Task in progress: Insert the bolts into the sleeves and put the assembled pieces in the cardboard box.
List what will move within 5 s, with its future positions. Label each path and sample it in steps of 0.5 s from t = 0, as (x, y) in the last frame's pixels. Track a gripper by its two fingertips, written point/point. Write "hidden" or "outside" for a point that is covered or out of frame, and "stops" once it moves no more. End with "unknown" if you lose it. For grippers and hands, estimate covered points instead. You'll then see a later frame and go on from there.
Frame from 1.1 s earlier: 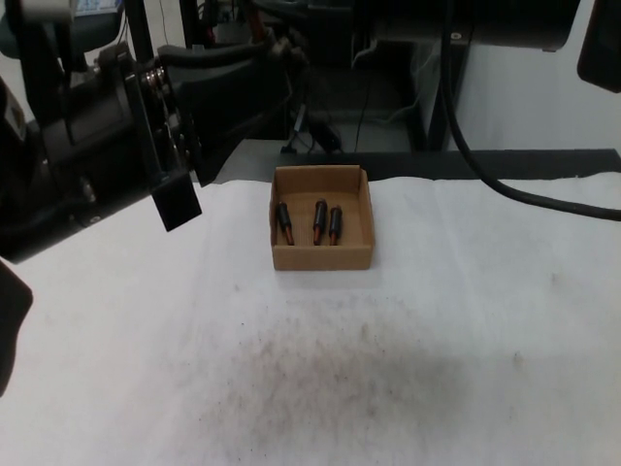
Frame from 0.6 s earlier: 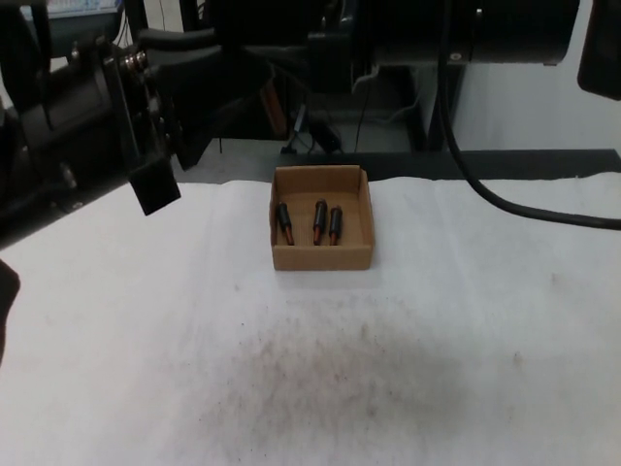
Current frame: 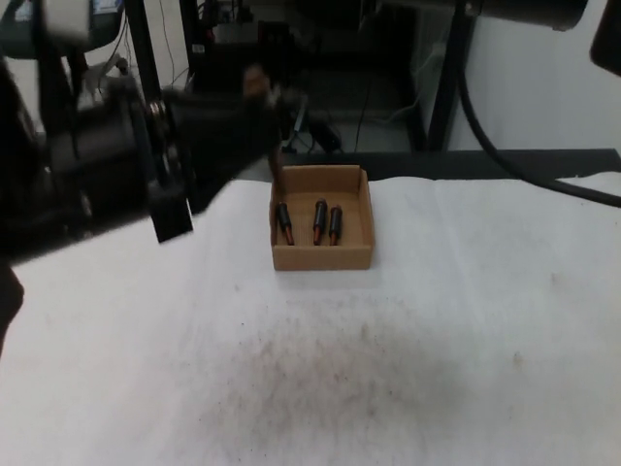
rusty bolt: (267, 130) (277, 135) (285, 151) (292, 183) (298, 215) (296, 222) stops
black sleeve: (265, 120) (276, 126) (286, 142) (292, 175) (299, 207) (295, 214) stops
assembled bolt and sleeve: (335, 226) (335, 226) (337, 227) (343, 228) stops
left gripper: (273, 113)/(280, 130) (279, 116)/(285, 131) (287, 129)/(296, 139) (299, 155)/(315, 158) (310, 181)/(335, 178) (245, 136)/(274, 141) (150, 75)/(185, 92) (71, 304)/(102, 419) (95, 398)/(105, 464) (98, 412)/(107, 464) (98, 412)/(107, 464)
right gripper: (277, 0)/(281, 0) (287, 29)/(300, 7) (316, 48)/(330, 14) (371, 52)/(378, 21) (426, 56)/(427, 28) outside outside (614, 375)/(619, 451) (591, 429)/(586, 464) (599, 422)/(581, 464) (597, 404)/(580, 453)

